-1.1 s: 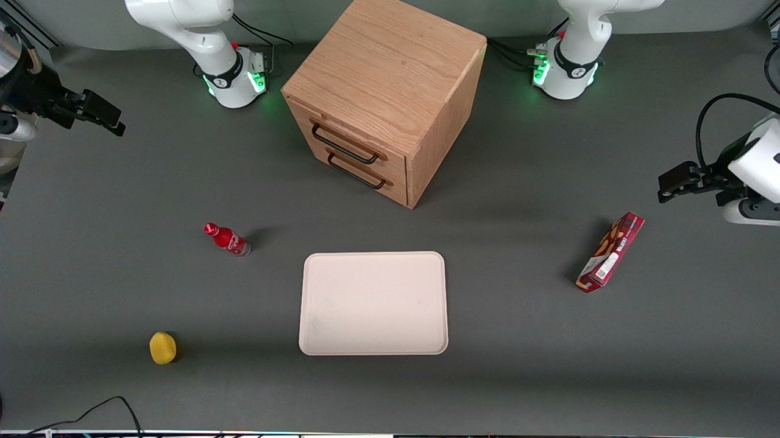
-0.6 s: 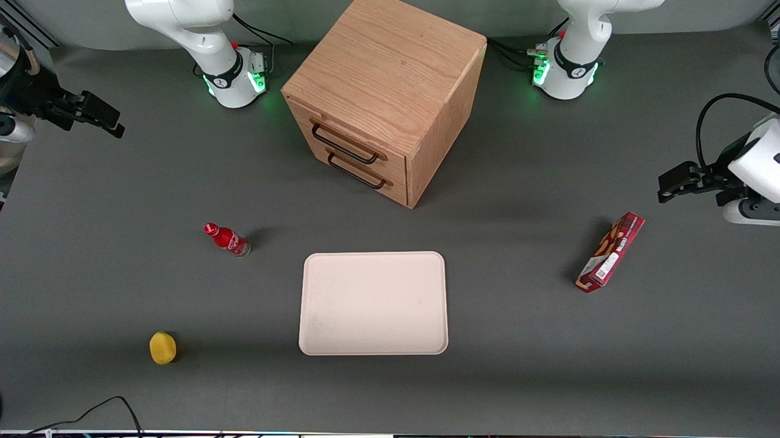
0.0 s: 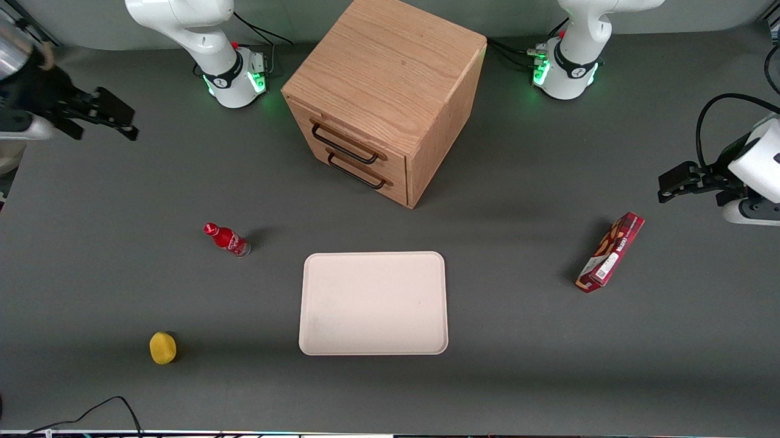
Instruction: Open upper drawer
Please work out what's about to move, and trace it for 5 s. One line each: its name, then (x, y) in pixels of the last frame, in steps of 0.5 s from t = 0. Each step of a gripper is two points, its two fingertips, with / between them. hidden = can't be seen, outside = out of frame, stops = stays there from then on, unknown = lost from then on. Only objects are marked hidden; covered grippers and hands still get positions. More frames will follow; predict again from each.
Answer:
gripper: (88, 137)/(138, 137) (184, 138)/(230, 124) (248, 163)/(281, 128) (298, 176)/(320, 137) (316, 174)/(335, 137) (322, 179)/(341, 145) (331, 178)/(349, 145) (330, 176)/(348, 144) (327, 173)/(346, 141) (327, 176)/(346, 145) (318, 185)/(337, 154)

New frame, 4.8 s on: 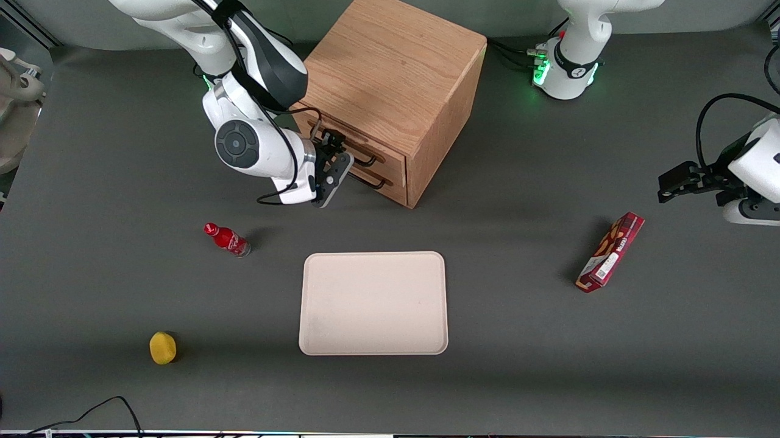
upper wooden drawer: (375, 108) (369, 117) (361, 129) (353, 140) (347, 149) (341, 158) (336, 165) (332, 171) stops
gripper: (323, 180)/(342, 149) (313, 190)/(333, 160) (299, 207)/(319, 177) (291, 216)/(311, 185) (285, 225)/(305, 194) (273, 236)/(294, 204) (269, 245)/(289, 213) (255, 250)/(276, 217) (248, 252)/(270, 218) (178, 246)/(215, 213) (144, 185)/(195, 179)

